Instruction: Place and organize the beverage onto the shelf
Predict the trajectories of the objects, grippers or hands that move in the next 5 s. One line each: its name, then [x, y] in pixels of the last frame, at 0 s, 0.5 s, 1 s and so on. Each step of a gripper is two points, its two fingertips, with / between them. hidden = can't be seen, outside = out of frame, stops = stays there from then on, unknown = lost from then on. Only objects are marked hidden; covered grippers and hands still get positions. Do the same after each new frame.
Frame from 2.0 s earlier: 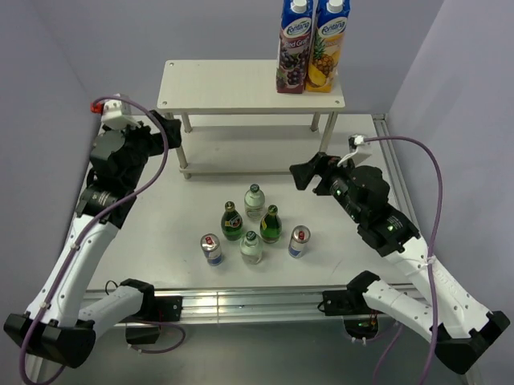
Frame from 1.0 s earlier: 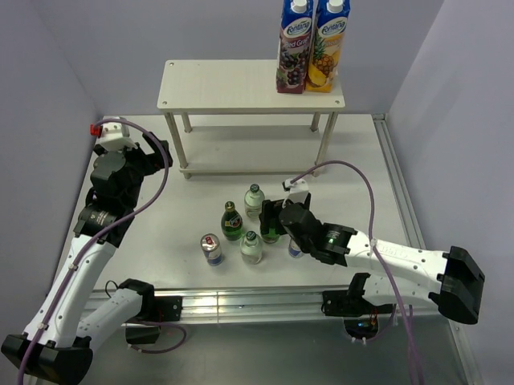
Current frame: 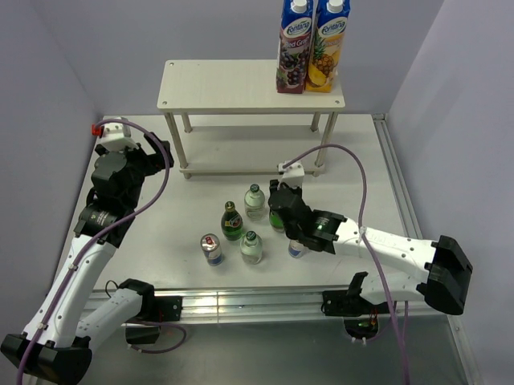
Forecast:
green glass bottle: [277, 212] [294, 165] [292, 147] hidden hidden hidden hidden [292, 140] stops
robot's right gripper: [274, 190]/[284, 189] [296, 149]/[306, 150] [297, 126]/[306, 128] [300, 119]/[308, 122] [297, 113]/[306, 116] [287, 113]/[313, 121] [283, 121]/[311, 127] [240, 175]/[270, 169] [216, 213]/[244, 201] [210, 219]/[236, 207] [214, 211]/[233, 204]

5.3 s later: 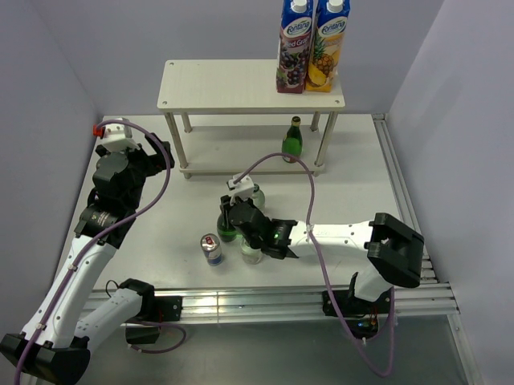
green glass bottle: [227, 222] [224, 215] [227, 185] [246, 149] hidden hidden hidden [273, 142] stops
robot's left gripper: [136, 150]/[168, 143] [136, 151]/[167, 144] [136, 151]/[167, 144] [135, 151]/[167, 144] [136, 151]/[167, 144] [137, 151]/[168, 144] [137, 151]/[168, 144] [136, 151]/[168, 144] [157, 151]/[175, 149] [187, 158]/[208, 156] [237, 174]/[262, 182]
robot's right gripper: [222, 206]/[230, 203] [218, 206]/[228, 203] [218, 165]/[228, 162] [247, 128]/[256, 127] [268, 121]/[278, 121] [272, 125]/[282, 125] [269, 122]/[287, 124] [265, 127]/[291, 129] [264, 149]/[293, 149] [286, 189]/[315, 188] [294, 194]/[324, 194]

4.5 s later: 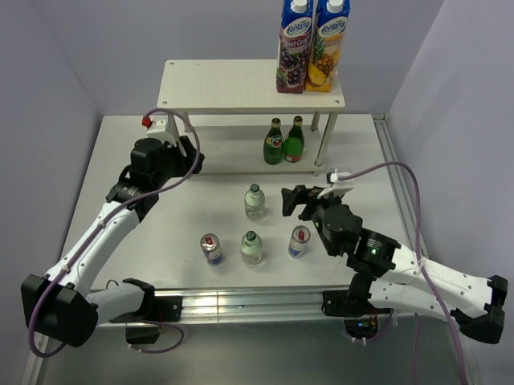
clear glass bottle: [255, 202] [255, 202] [255, 202] [255, 202] [255, 202] [255, 201] [246, 196] [230, 162] [207, 112] [198, 75] [191, 63]
robot's left gripper: [185, 158]/[203, 156] [236, 173]/[260, 180] [244, 181]/[268, 189] [247, 182]/[268, 188] [250, 184]/[264, 187] [253, 183]/[261, 184] [243, 183]/[251, 185] [236, 141]/[246, 143] [185, 54]/[197, 54] [193, 40]/[204, 40] [179, 28]/[191, 28]
robot's right gripper: [284, 188]/[313, 187] [294, 194]/[324, 194] [294, 197]/[323, 197] [295, 196]/[325, 197] [296, 196]/[326, 197] [296, 196]/[326, 197] [297, 196]/[327, 197] stops

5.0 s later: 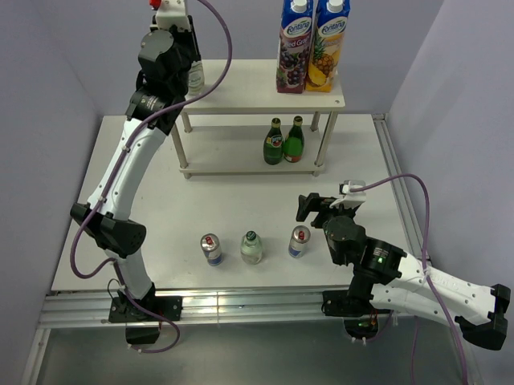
clear glass bottle: [251, 248] [251, 248] [251, 248] [251, 248] [251, 248] [251, 248] [251, 248] [251, 248] [251, 248] hidden [244, 108]
robot's left gripper: [179, 28]/[190, 28] [179, 29]/[189, 28] [173, 35]/[202, 34] [157, 59]/[196, 59] [206, 181]/[231, 186] [236, 213]/[261, 223] [240, 224]/[265, 232] [239, 230]/[260, 234] [247, 228]/[256, 230] [250, 218]/[259, 220] [243, 117]/[254, 119]

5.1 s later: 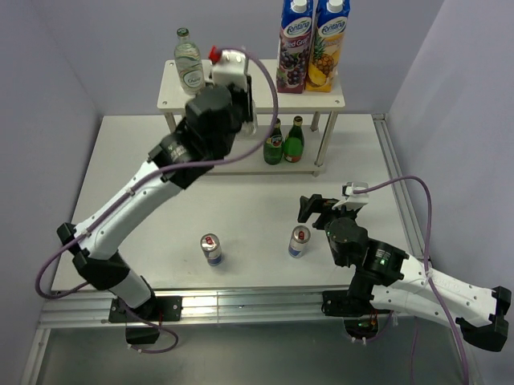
clear glass bottle: [244, 108] [226, 78] [224, 68] [220, 65] stops
robot's left gripper: [238, 87]/[250, 88] [221, 49]/[232, 51] [219, 36]/[230, 37] [211, 30]/[221, 31] [209, 33]/[227, 34] [208, 36]/[233, 38] [199, 99]/[234, 103] [197, 225]/[227, 226] [199, 249]/[228, 245] [201, 248]/[230, 245] [205, 244]/[225, 242]

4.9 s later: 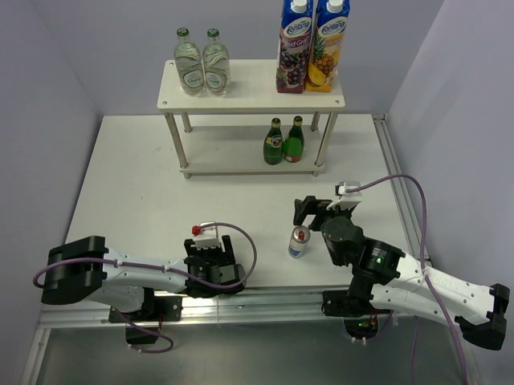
robot's left gripper: [204, 244]/[227, 242] [204, 233]/[221, 231] [193, 171]/[210, 168] [192, 144]/[208, 141] [197, 144]/[211, 142] [193, 143]/[218, 140] [201, 157]/[230, 156] [248, 222]/[270, 239] [276, 241]/[294, 261] [295, 235]/[312, 253] [289, 228]/[301, 238]

